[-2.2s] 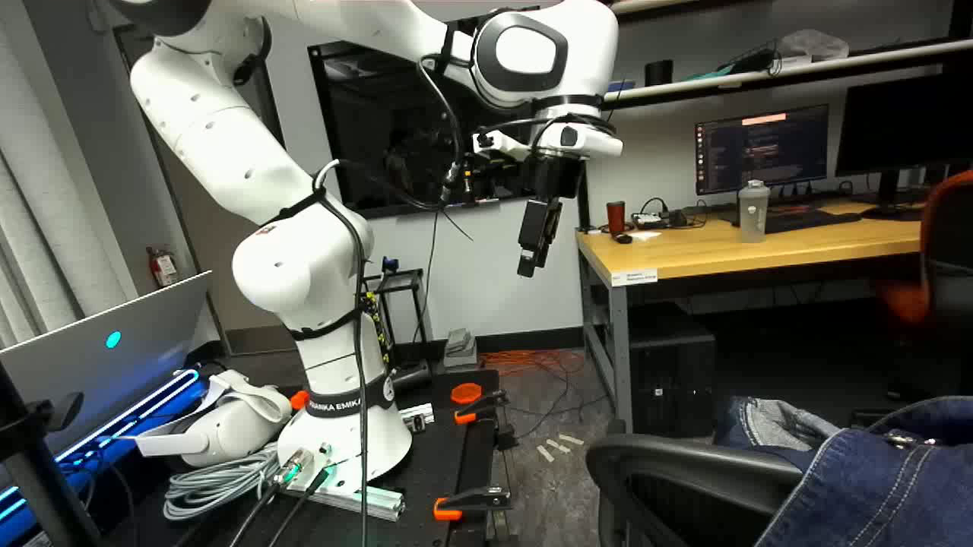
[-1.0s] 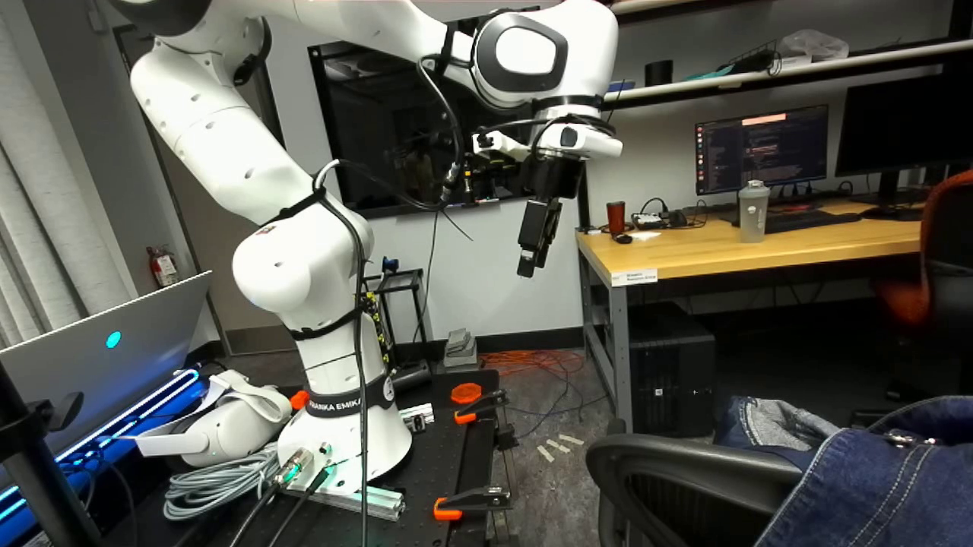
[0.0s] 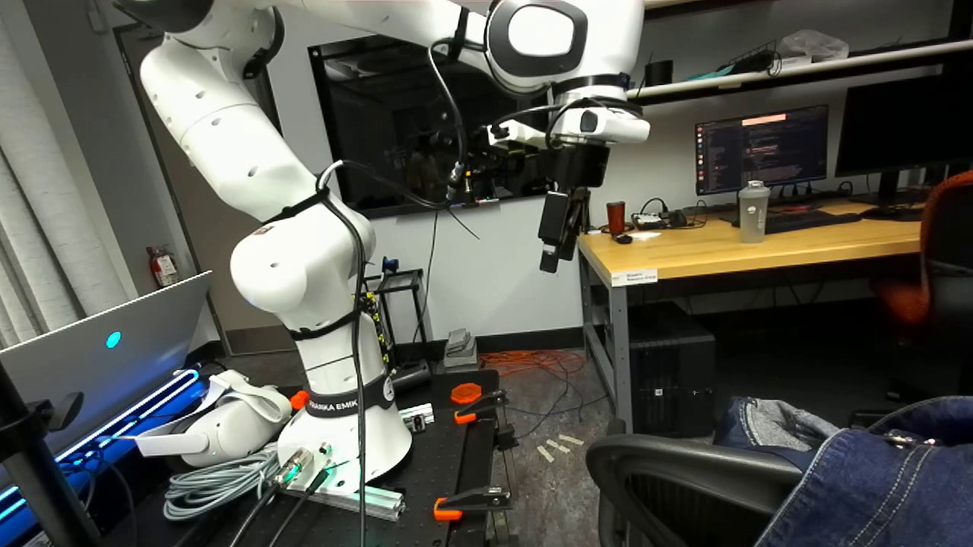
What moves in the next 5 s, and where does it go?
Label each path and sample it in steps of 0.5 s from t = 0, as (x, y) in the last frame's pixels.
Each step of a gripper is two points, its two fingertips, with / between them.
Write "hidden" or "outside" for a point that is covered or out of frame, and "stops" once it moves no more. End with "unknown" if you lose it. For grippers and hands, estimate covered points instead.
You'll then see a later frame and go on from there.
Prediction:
blue denim jacket: (870, 474) (870, 474) (870, 474) (870, 474) (870, 474) (870, 474) (870, 474) (868, 472) (858, 464) (848, 455) (833, 450)
gripper: (549, 270)/(565, 260) (622, 274)/(645, 258) (663, 268)/(689, 249) (664, 284)/(703, 267) (698, 321)/(754, 307) (743, 365)/(815, 353) (727, 402)/(793, 396) (740, 439)/(802, 433) (784, 428)/(809, 423) (770, 374)/(774, 372) (714, 335)/(716, 332)

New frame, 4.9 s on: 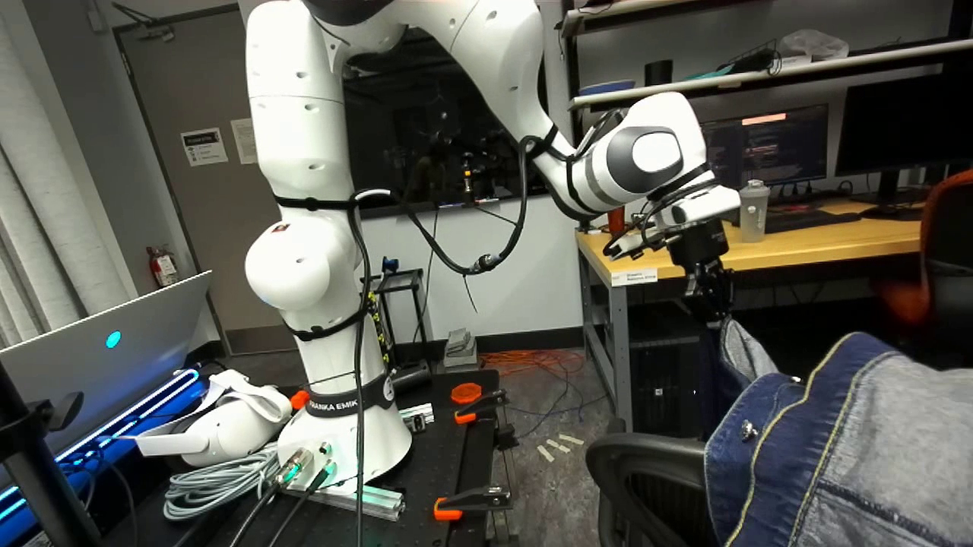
blue denim jacket: (841, 448) (816, 452) (767, 436) (705, 413) (713, 413) (720, 413) (751, 407) (777, 399) (806, 388) (836, 377) (845, 376)
gripper: (727, 342)/(729, 340) (703, 326)/(704, 323) (690, 318)/(690, 316) (647, 299)/(646, 297) (665, 291)/(664, 289) (736, 292)/(737, 289) (774, 285)/(776, 282) (796, 268)/(798, 265) (817, 259)/(820, 255) (845, 236)/(849, 232) (838, 236)/(841, 231)

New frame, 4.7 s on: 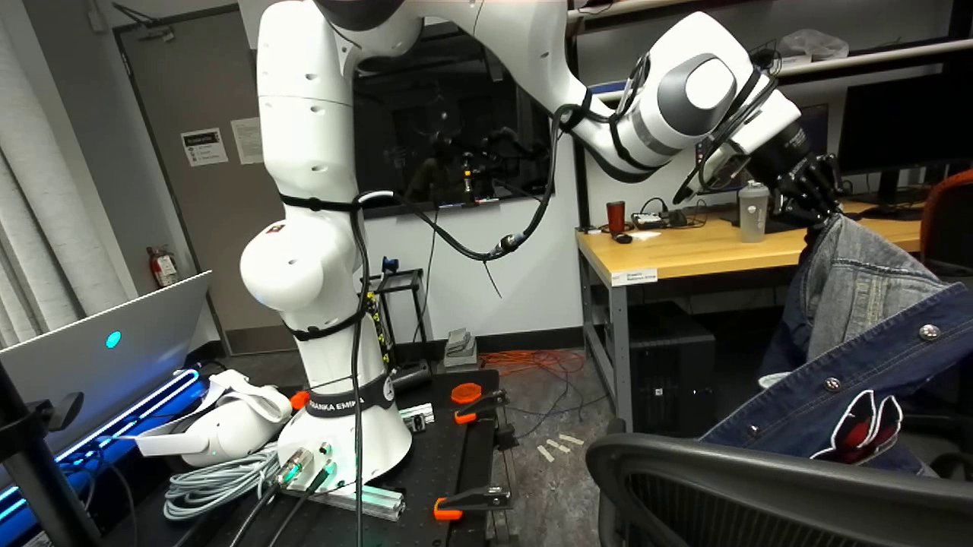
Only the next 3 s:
blue denim jacket: (845, 374) (840, 384) (768, 474) stops
gripper: (842, 234)/(845, 230) (837, 239)/(841, 234) (837, 243)/(855, 215) (817, 273)/(840, 236) (771, 320)/(789, 289) (749, 336)/(767, 304) (741, 337)/(760, 305)

